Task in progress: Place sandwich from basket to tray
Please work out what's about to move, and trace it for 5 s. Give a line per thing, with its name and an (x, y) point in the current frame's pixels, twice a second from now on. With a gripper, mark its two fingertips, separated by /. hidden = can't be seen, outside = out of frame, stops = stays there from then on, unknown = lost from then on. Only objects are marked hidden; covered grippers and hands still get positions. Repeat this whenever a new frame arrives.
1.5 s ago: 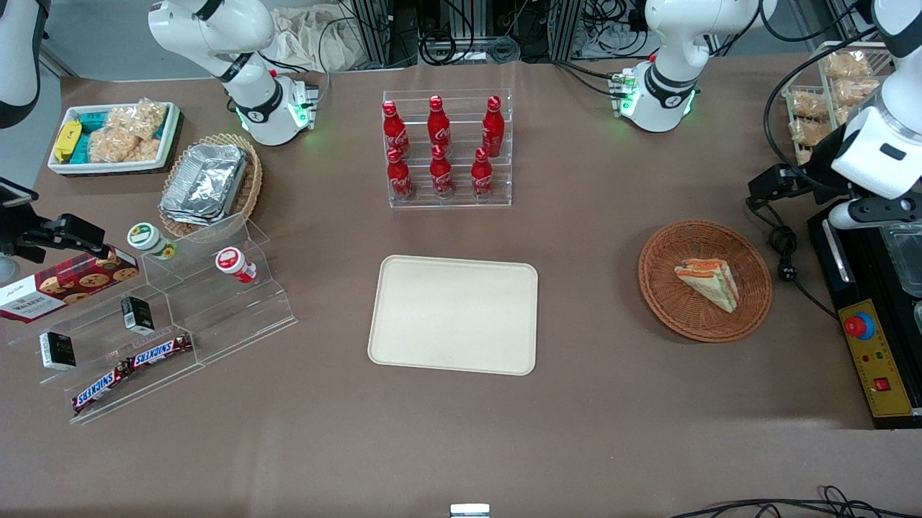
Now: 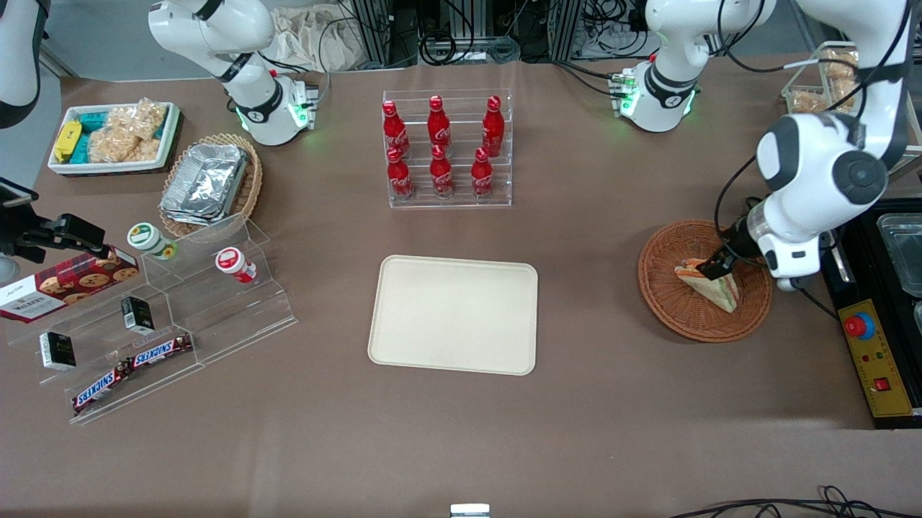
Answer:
wrapped triangular sandwich: (710, 282) (710, 282) (710, 282) (721, 273) (682, 273) (569, 288) (524, 307) (514, 318) stops
gripper: (709, 275)/(730, 243) (702, 291)/(719, 259) (705, 294)/(718, 267) (718, 278)/(726, 267) (676, 268)/(683, 263) (561, 271)/(570, 269) (519, 288)/(527, 288) (509, 304)/(524, 304) (530, 324)/(571, 316) (584, 305)/(628, 293) (703, 220)/(756, 211)

